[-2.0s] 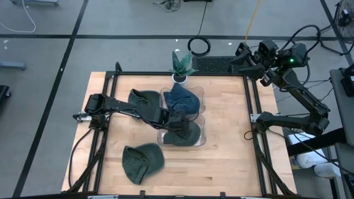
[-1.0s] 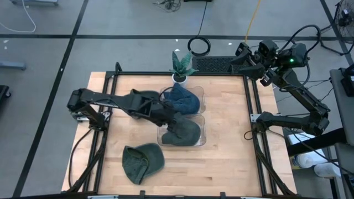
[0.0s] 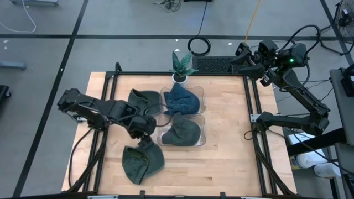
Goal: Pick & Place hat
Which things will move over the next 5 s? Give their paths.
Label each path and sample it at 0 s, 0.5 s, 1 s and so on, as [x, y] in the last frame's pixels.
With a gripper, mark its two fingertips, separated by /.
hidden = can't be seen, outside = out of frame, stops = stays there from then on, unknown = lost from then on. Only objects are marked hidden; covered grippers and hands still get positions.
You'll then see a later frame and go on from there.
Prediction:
green baseball cap: [143, 162] [143, 162] [143, 162] [143, 162] [143, 162] [140, 161] [134, 154] [139, 144] [149, 128] [151, 100] [155, 83]
robot's left gripper: [142, 137]/[148, 145] [137, 139]/[139, 149] [137, 144]/[138, 153] [137, 146]/[138, 155] [139, 151]/[139, 152] [137, 152]/[137, 152] [131, 143]/[131, 143] [132, 135]/[132, 135] [142, 121]/[142, 121] [146, 97]/[146, 97] [145, 69]/[145, 69]
robot's right gripper: [239, 71]/[232, 64] [239, 71]/[231, 64] [236, 75]/[228, 67] [235, 75]/[228, 67] [230, 71]/[223, 64] [226, 70]/[220, 63] [226, 70]/[220, 63] [228, 70]/[221, 66] [228, 69]/[221, 65] [227, 62]/[220, 62] [223, 52]/[217, 56]

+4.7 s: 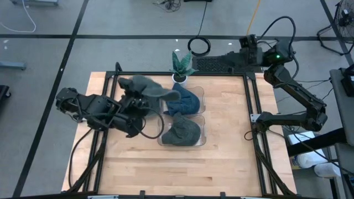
green baseball cap: [152, 89] [157, 79] [162, 68] [168, 67] [172, 71] [173, 71] [176, 71] [184, 73] [191, 75] [195, 81] [195, 84]
robot's left gripper: [146, 86]/[146, 86] [144, 60]/[144, 60] [153, 58]/[153, 59] [166, 64]/[166, 64] [170, 71]/[171, 71] [171, 70]/[172, 73] [168, 78]/[174, 88] [155, 77]/[167, 93] [147, 70]/[157, 84] [161, 74]/[165, 80] [175, 87]/[178, 91]
robot's right gripper: [225, 57]/[219, 58] [219, 52]/[213, 59] [209, 59]/[206, 68] [199, 65]/[198, 74] [192, 67]/[192, 75] [192, 70]/[192, 71] [197, 67]/[197, 67] [202, 75]/[202, 75] [211, 80]/[211, 80] [219, 88]/[219, 88] [217, 92]/[217, 92]

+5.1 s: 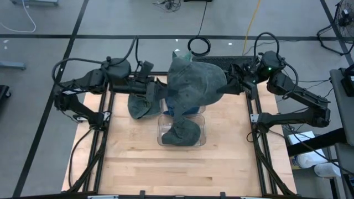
green baseball cap: [195, 85] [194, 86] [186, 94] [175, 100] [175, 112] [178, 124] [181, 130] stops
robot's left gripper: [176, 88]/[178, 92] [177, 92]/[177, 92] [171, 89]/[171, 89] [167, 92]/[167, 92] [180, 104]/[180, 105] [186, 119]/[186, 119] [184, 124]/[184, 125] [185, 130]/[185, 130] [174, 132]/[174, 132] [170, 133]/[174, 133] [163, 128]/[171, 128]
robot's right gripper: [217, 92]/[217, 92] [217, 92]/[217, 92] [224, 92]/[222, 91] [233, 63]/[231, 62] [245, 45]/[245, 45] [264, 35]/[263, 34] [264, 36]/[263, 36] [263, 37]/[263, 36] [261, 41]/[260, 41] [261, 41]/[260, 41] [259, 44]/[259, 44]

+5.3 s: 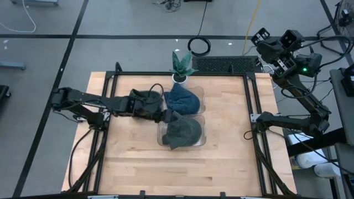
robot's left gripper: [171, 118]/[178, 119] [180, 117]/[185, 118] [174, 130]/[181, 131] [171, 133]/[178, 134] [162, 122]/[168, 125] [150, 108]/[154, 113] [146, 88]/[150, 94] [144, 82]/[148, 88] [144, 84]/[148, 92] [144, 90]/[146, 97] [142, 95]/[142, 96]
robot's right gripper: [259, 44]/[259, 44] [258, 44]/[258, 43] [257, 44]/[257, 43] [257, 44]/[257, 43] [254, 43]/[254, 43] [251, 44]/[251, 44] [247, 47]/[246, 47] [245, 52]/[244, 51] [242, 55]/[241, 55] [241, 58]/[240, 58] [241, 58]/[240, 58]

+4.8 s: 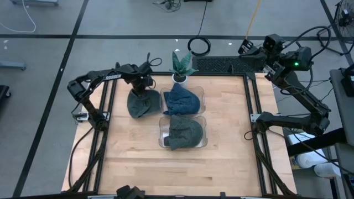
green baseball cap: [143, 103] [141, 96] [139, 88] [138, 66] [145, 54] [158, 61] [167, 75] [172, 79] [177, 84] [180, 84] [186, 70]
robot's left gripper: [143, 93]/[144, 96] [139, 94]/[139, 94] [130, 83]/[131, 84] [126, 67]/[126, 67] [128, 52]/[128, 52] [147, 62]/[147, 63] [167, 79]/[168, 79] [168, 81]/[168, 81] [175, 90]/[176, 90] [178, 92]/[178, 93] [178, 94]/[184, 102]
robot's right gripper: [241, 58]/[240, 58] [240, 58]/[239, 58] [238, 56]/[237, 55] [232, 57]/[225, 57] [223, 63]/[216, 64] [199, 73]/[195, 79] [190, 79]/[185, 87] [200, 80]/[195, 88] [204, 85]/[199, 93] [203, 89]/[202, 89] [206, 85]/[206, 85]

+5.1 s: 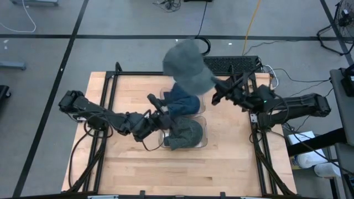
green baseball cap: [188, 66] [195, 66] [192, 93] [190, 99] [188, 104] [189, 105] [190, 106] [189, 107] [187, 110] [185, 114] [186, 121]
robot's left gripper: [178, 95]/[185, 106] [163, 89]/[173, 102] [140, 76]/[145, 88] [147, 90]/[145, 94] [165, 98]/[164, 99] [175, 101]/[173, 103] [174, 103]/[172, 103] [173, 102]/[172, 102] [171, 101]/[171, 101] [173, 105]/[172, 105] [188, 110]/[188, 110]
robot's right gripper: [210, 81]/[210, 81] [220, 77]/[220, 77] [217, 95]/[217, 95] [215, 100]/[215, 100] [212, 104]/[212, 104] [213, 105]/[213, 105] [213, 105]/[213, 105] [213, 105]/[213, 105] [225, 100]/[220, 101] [233, 92]/[227, 94] [244, 90]/[237, 89]

